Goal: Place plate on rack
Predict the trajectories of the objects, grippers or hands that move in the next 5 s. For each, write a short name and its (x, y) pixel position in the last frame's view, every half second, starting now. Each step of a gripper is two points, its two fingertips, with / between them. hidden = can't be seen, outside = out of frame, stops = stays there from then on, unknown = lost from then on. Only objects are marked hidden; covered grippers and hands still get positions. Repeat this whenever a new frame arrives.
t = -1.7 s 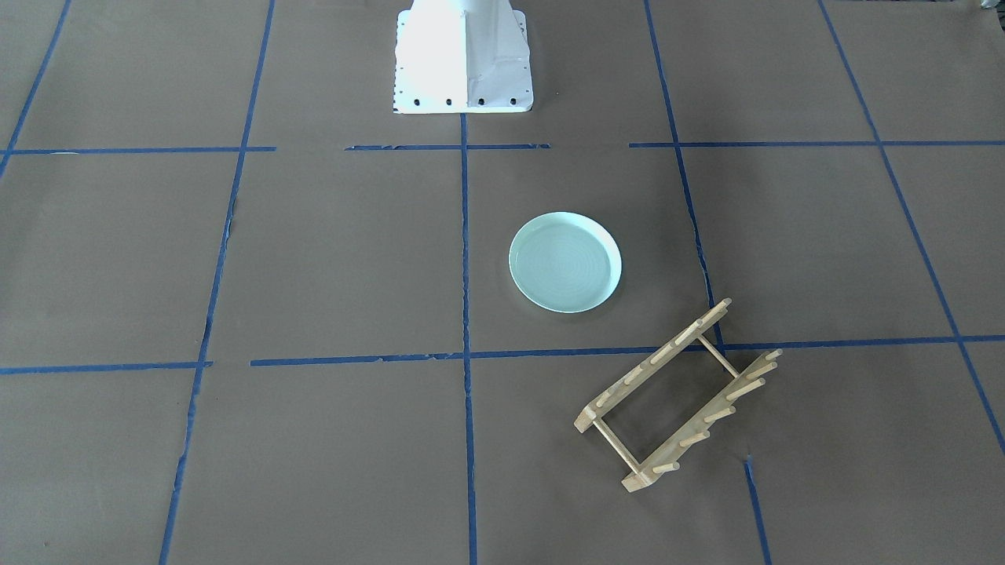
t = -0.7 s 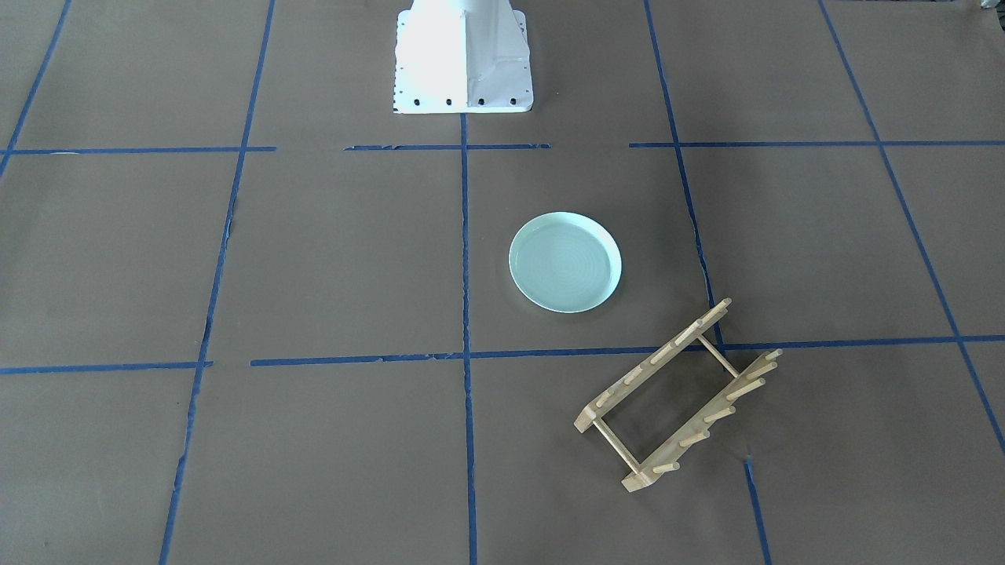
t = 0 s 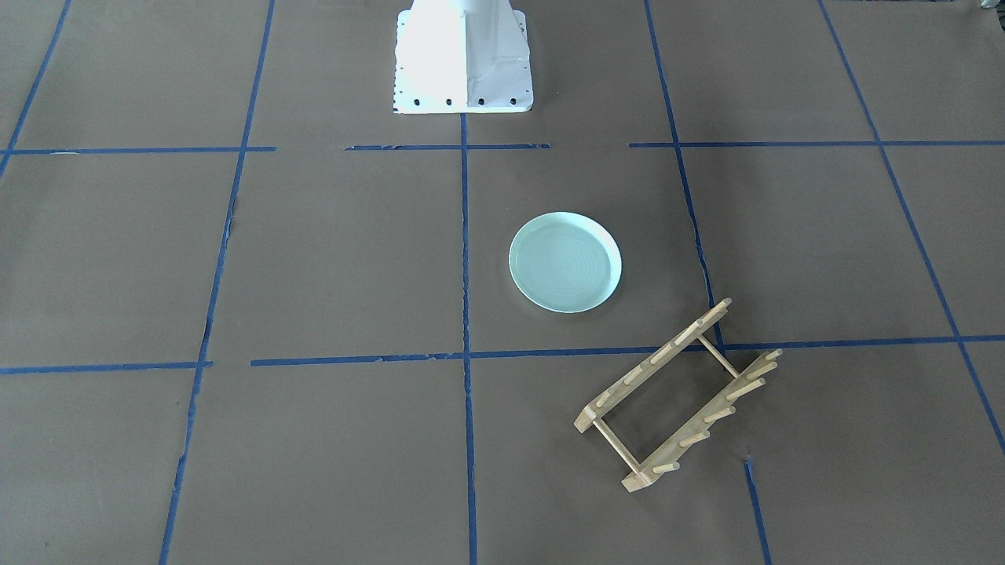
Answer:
light blue plate: (565, 262) (565, 262) (565, 262) (565, 262) (565, 262) (565, 262) (565, 262) (573, 266) (583, 272) (609, 289) (653, 351)
robot's left gripper: outside (1002, 193)/(949, 184) (819, 217)/(766, 215) (639, 225)/(584, 234) (563, 268)/(510, 284) (546, 280)/(499, 296) (531, 288)/(512, 295) (526, 292)/(523, 293) (533, 280)/(531, 281) (570, 272)/(568, 272) (642, 322)/(641, 322)

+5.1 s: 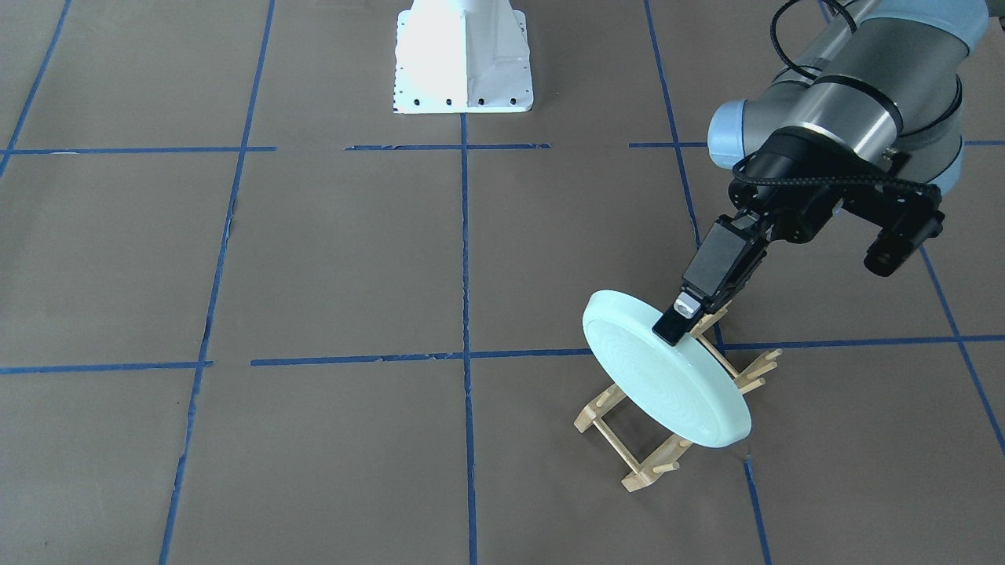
light blue plate: (666, 369) (682, 387) (699, 405) (685, 404) (673, 404) (667, 407) (661, 412) (655, 417) stops
robot's left gripper: (661, 339)/(660, 338) (698, 373)/(697, 373) (695, 385)/(695, 384) (681, 386)/(681, 386) (666, 388)/(665, 387) (661, 389)/(660, 388) (658, 388)/(651, 385) (699, 380)/(671, 374) (858, 353)/(800, 352) outside/(961, 306) outside

